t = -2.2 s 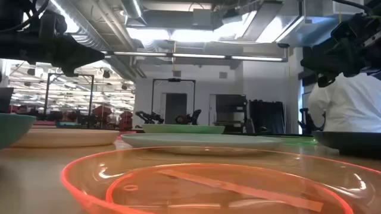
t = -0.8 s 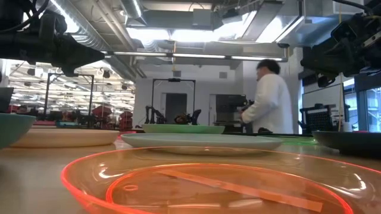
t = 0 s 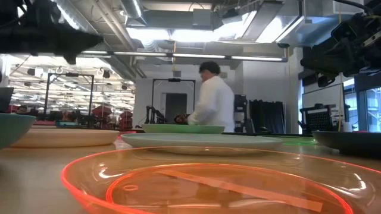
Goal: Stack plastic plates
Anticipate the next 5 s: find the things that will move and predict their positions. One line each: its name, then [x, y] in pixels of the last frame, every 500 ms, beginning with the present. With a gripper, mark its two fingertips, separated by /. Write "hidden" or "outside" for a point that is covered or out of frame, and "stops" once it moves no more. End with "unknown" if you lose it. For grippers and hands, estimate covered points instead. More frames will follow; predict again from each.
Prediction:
robot's left gripper: [103, 38]/[103, 37] [93, 7]/[93, 6] [99, 1]/[98, 1] [114, 15]/[114, 14] [126, 25]/[126, 24] [128, 31]/[128, 31] stops
robot's right gripper: [301, 61]/[301, 61] [294, 46]/[294, 46] [283, 33]/[283, 33] [276, 37]/[276, 37] [261, 53]/[262, 54] [233, 81]/[238, 80] [225, 105]/[231, 105] [223, 111]/[228, 112] [213, 110]/[219, 111] [213, 129]/[219, 129] [215, 132]/[221, 132]

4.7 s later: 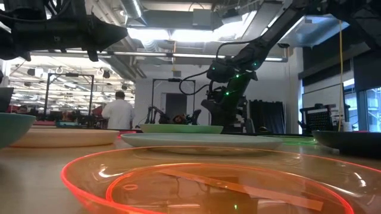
light green plate: [181, 130] [181, 130] [181, 130] [186, 125] [190, 121] [196, 114] [209, 129] stops
translucent orange plate: [225, 184] [225, 184] [225, 184] [219, 186] [213, 188] stops
robot's right gripper: [214, 131]/[220, 131] [215, 132]/[221, 133] [216, 131]/[218, 132] [217, 130]/[217, 130] [214, 111]/[214, 111] [209, 107]/[209, 107] [216, 126]/[216, 126] [220, 132]/[220, 133] [222, 134]/[225, 136] [224, 120]/[226, 123] [215, 92]/[215, 95]

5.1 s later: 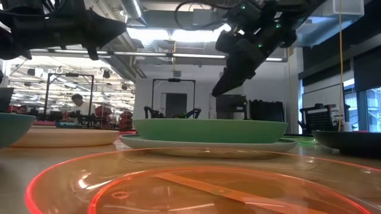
robot's left gripper: [127, 28]/[127, 26] [152, 37]/[152, 35] [152, 37]/[152, 35] [152, 39]/[152, 37] [149, 48]/[147, 39] [132, 59]/[127, 51] [118, 73]/[112, 63] [93, 80]/[84, 71] [83, 81]/[71, 70] [77, 75]/[63, 63] [50, 100]/[30, 92]
robot's right gripper: [216, 91]/[215, 93] [231, 66]/[229, 70] [238, 58]/[235, 62] [240, 61]/[237, 65] [243, 57]/[239, 62] [256, 48]/[247, 53] [263, 62]/[253, 68] [264, 66]/[255, 71] [264, 66]/[254, 71] [265, 68]/[255, 71] [268, 73]/[258, 76]

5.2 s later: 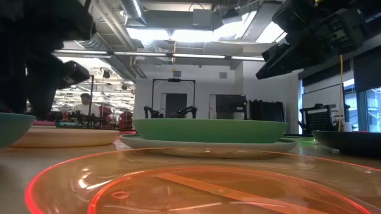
light green plate: [210, 131] [210, 131] [210, 131] [210, 131] [210, 131] [210, 131] [208, 131] [214, 131] [217, 131] stops
dark teal plate: [12, 130] [18, 132] [39, 78] [60, 24] [113, 26] [195, 58] [206, 98] [214, 115] [217, 117] stops
robot's left gripper: [44, 118]/[22, 113] [22, 143]/[9, 143] [12, 117]/[12, 117] [65, 52]/[65, 51] [132, 40]/[132, 40] [157, 57]/[158, 56] [168, 94]/[169, 94] [170, 90]/[173, 87] [156, 90]/[158, 89] [112, 103]/[110, 102] [83, 111]/[79, 109]
robot's right gripper: [268, 73]/[258, 76] [268, 73]/[258, 77] [268, 73]/[258, 77] [268, 73]/[258, 77] [275, 65]/[267, 69] [284, 71]/[276, 73] [286, 73]/[278, 75] stops

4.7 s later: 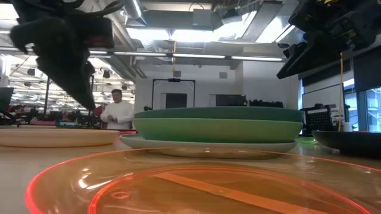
peach plate: [58, 137] [58, 137] [68, 110] [105, 111] [62, 131] [35, 139] [32, 141] [36, 141] [52, 141] [58, 108] [160, 67]
robot's left gripper: [94, 109]/[91, 108] [76, 117]/[71, 116] [62, 143]/[56, 145] [57, 146]/[53, 148] [63, 121]/[60, 120] [54, 108]/[43, 101] outside outside outside [38, 95]/[37, 94] [148, 50]/[148, 50]

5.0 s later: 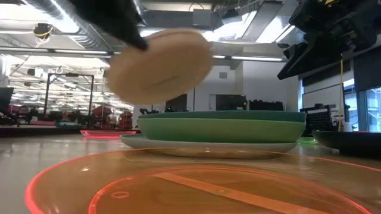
peach plate: [160, 67] [218, 89] [229, 102] hidden hidden hidden hidden hidden hidden hidden hidden
robot's left gripper: [148, 50]/[148, 50] [210, 82]/[210, 83] [213, 108]/[213, 108] [210, 92]/[210, 92] [202, 83]/[202, 81] [207, 73]/[207, 70] [207, 73]/[207, 70] [207, 73]/[208, 70] [206, 72]/[206, 68] [205, 58]/[205, 53] [203, 59]/[203, 54]
robot's right gripper: [287, 75]/[279, 77] [288, 75]/[279, 77] [288, 75]/[279, 77] [288, 75]/[279, 77] [331, 61]/[311, 70] outside/[357, 119] outside/[369, 150] [375, 156]/[373, 155] [377, 145]/[377, 145] [369, 121]/[368, 121] outside/[378, 127]

